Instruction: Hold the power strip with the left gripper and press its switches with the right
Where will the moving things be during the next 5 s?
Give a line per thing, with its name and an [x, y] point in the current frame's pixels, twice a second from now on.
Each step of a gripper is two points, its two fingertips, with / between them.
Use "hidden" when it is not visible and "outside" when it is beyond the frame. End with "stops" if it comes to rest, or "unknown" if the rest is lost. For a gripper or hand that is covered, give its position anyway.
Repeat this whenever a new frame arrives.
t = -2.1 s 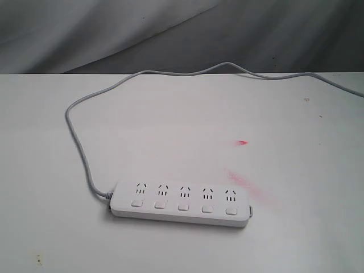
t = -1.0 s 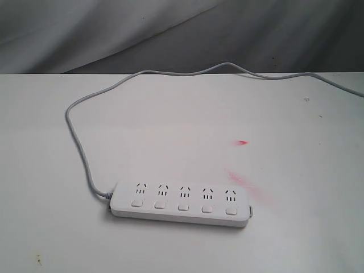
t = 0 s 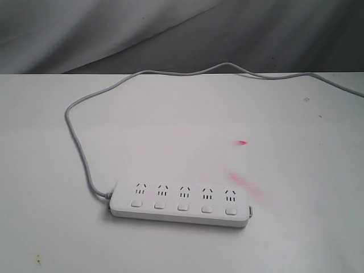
left gripper: outside outside outside outside outside outside outside [22, 124]/[23, 120] [39, 141]/[39, 132] [53, 175]/[52, 146] [81, 201]/[90, 170]

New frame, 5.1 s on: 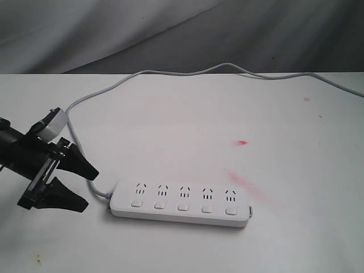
left gripper: [86, 206]/[97, 175] [105, 201]/[114, 170] [109, 205]/[118, 172] [117, 212]/[128, 176] [125, 218]/[138, 180] [129, 215]/[140, 180] stops

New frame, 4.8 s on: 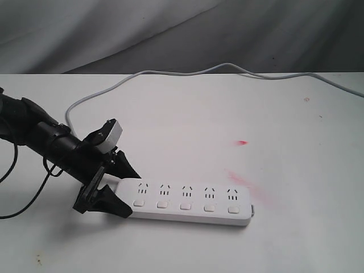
right gripper: outside outside [268, 111]/[265, 105] [180, 166]/[177, 162] [145, 184]/[143, 179] [131, 197]/[128, 193] [129, 201]/[126, 197] [128, 203]/[126, 199] [128, 205]/[126, 201] [133, 201]/[131, 197] [133, 195]/[130, 190]

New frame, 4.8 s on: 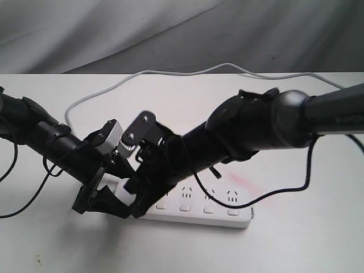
right gripper: [128, 192]/[125, 187] [141, 199]/[139, 195] [155, 207]/[152, 203] [152, 207]/[149, 202] [151, 206]/[148, 202] [163, 184]/[160, 179] [186, 166]/[183, 161] [191, 189]/[189, 184] [185, 185]/[182, 180] [179, 181]/[176, 176] [192, 183]/[189, 178]

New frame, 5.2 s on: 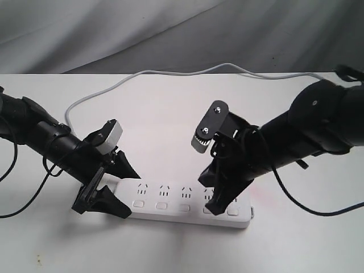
right gripper: [202, 185]/[199, 180] [210, 209]/[207, 204] [208, 206]/[205, 201] [208, 209]/[204, 204] [198, 206]/[195, 201] [200, 208]/[196, 202] [205, 208]/[202, 203] [205, 211]/[202, 206] [199, 210]/[196, 205] [217, 169]/[213, 163] [237, 195]/[234, 188]

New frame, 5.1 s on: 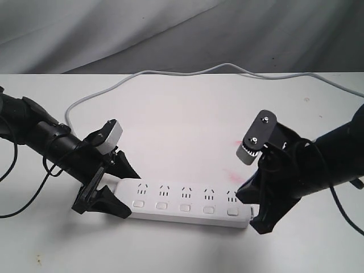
right gripper: [240, 201]/[237, 195] [237, 211]/[234, 204] [235, 211]/[231, 205] [230, 214]/[227, 209] [226, 200]/[222, 194] [236, 113]/[232, 104] [311, 74]/[309, 61] outside outside outside outside

